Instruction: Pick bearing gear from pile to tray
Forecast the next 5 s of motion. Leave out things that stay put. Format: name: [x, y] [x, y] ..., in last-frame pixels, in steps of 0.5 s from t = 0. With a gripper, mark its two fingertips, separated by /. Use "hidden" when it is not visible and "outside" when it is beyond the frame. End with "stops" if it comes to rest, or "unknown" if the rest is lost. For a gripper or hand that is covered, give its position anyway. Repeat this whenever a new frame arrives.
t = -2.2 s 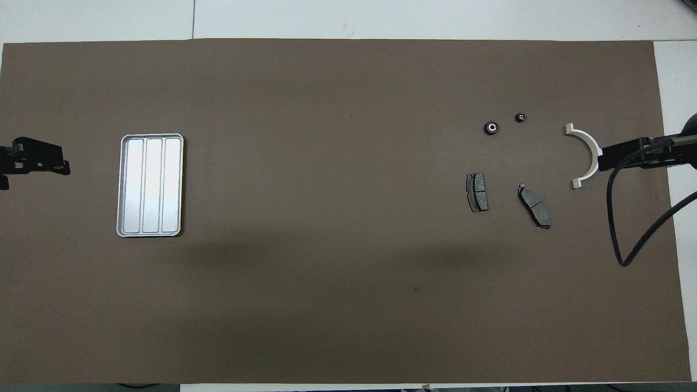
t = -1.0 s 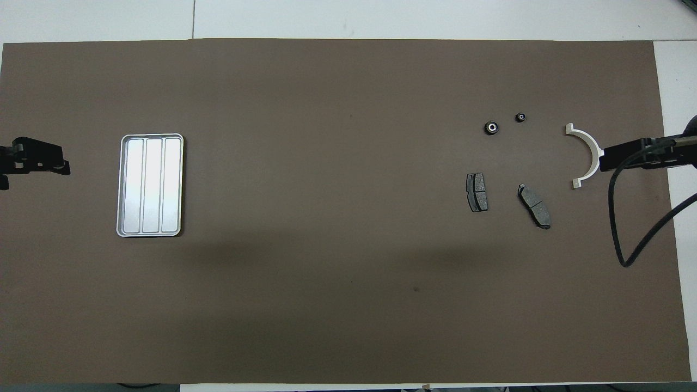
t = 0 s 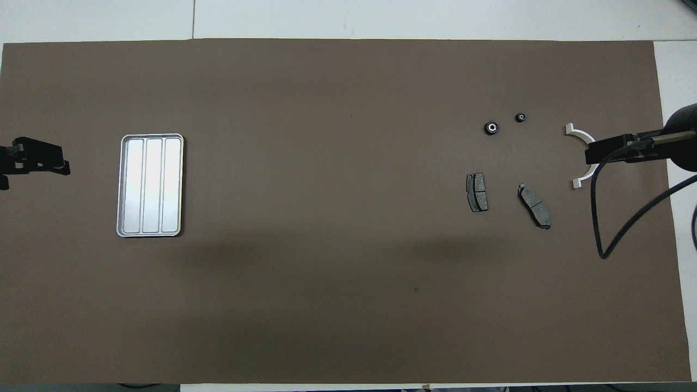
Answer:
robot's right gripper: [632, 149]/[575, 153] [558, 141]/[514, 147] [528, 135]/[489, 140] [508, 129]/[472, 133] [510, 120]/[475, 123] [506, 125]/[475, 127] [499, 125]/[485, 125] [504, 126]/[489, 126] [452, 142]/[434, 140] [328, 193]/[311, 184] [292, 202]/[279, 195]

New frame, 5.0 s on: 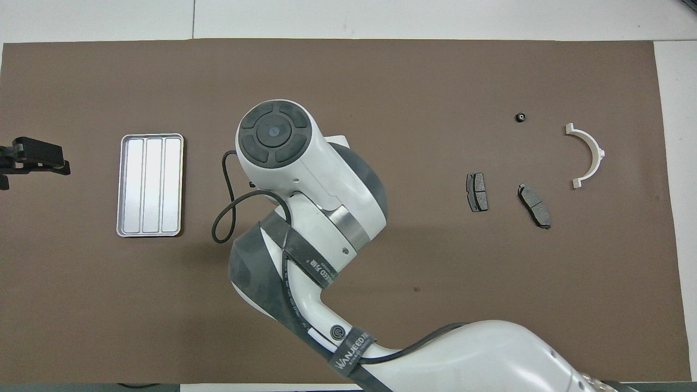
robot's left gripper: [61, 167]/[3, 182] [61, 167]/[3, 182] [62, 169]/[4, 183] [101, 165]/[44, 182] [261, 151]/[218, 172] [310, 169]/[274, 185] [312, 182]/[280, 196] [318, 190]/[291, 204] [315, 191]/[291, 204] [307, 193]/[295, 200] [289, 184]/[276, 191]
robot's right gripper: [292, 203]/[278, 196] [305, 199]/[292, 192] [317, 202]/[300, 193] [403, 143]/[359, 133] [537, 91]/[492, 100] [547, 100]/[508, 109] [540, 108]/[503, 115] [535, 114]/[499, 118] [538, 115]/[502, 118] [532, 116]/[508, 118] [523, 116]/[514, 116]

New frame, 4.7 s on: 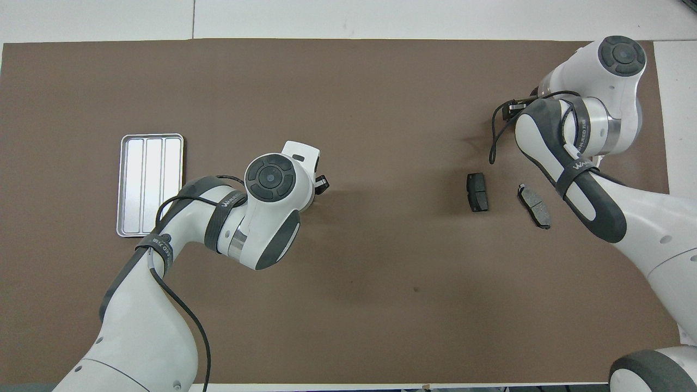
larger black bearing gear: hidden hidden [168, 189] [143, 204] [146, 213] [147, 215] [150, 216] [150, 216] hidden [150, 216] [150, 216]
robot's left gripper: [307, 194]/[295, 200] [254, 178]/[240, 185] [169, 183]/[154, 186] [145, 199]/[131, 202] [151, 207]/[137, 210] [152, 208]/[138, 210] [155, 209]/[139, 211] [159, 194]/[127, 200] [224, 178]/[194, 190] [314, 188]/[289, 201] [315, 187]/[293, 199]
robot's right gripper: [531, 116]/[509, 117] [523, 116]/[514, 116] [520, 119]/[510, 119] [396, 161]/[384, 156] [316, 198]/[307, 191] [304, 203]/[296, 197] [310, 204]/[302, 199] [324, 207]/[307, 195] [385, 158]/[346, 136] [523, 113]/[473, 110] [594, 104]/[541, 107]

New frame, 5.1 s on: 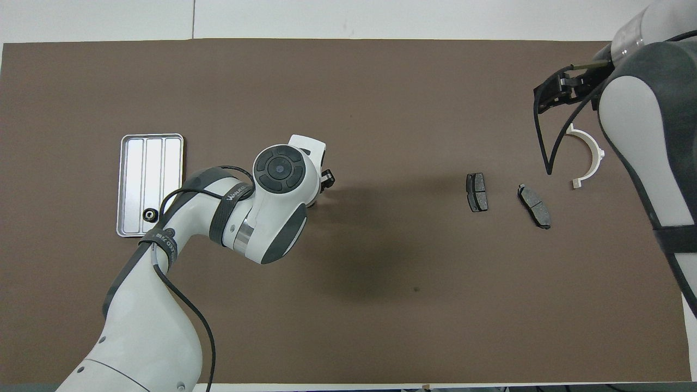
smaller black bearing gear: hidden hidden hidden hidden hidden [150, 160] [151, 166] [152, 174] stops
robot's left gripper: [315, 186]/[295, 198] [314, 189]/[296, 198] [315, 191]/[297, 201] [312, 196]/[304, 200] [246, 167]/[237, 172] [155, 156]/[145, 159] [151, 163]/[141, 166] [153, 170]/[144, 172] [147, 160]/[114, 169] [90, 168]/[37, 184] [85, 179]/[30, 195]
robot's right gripper: [605, 104]/[549, 109] [680, 117]/[617, 125] [666, 149]/[606, 157] [682, 156]/[619, 164] [679, 159]/[616, 167] stops

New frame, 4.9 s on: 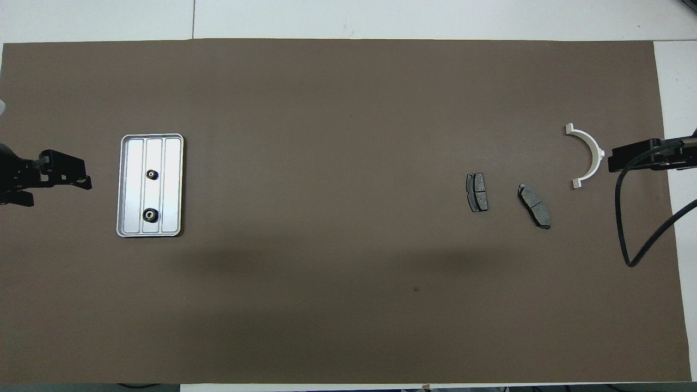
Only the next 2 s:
robot's left gripper: [84, 182]/[28, 198] [84, 172]/[29, 187] stops

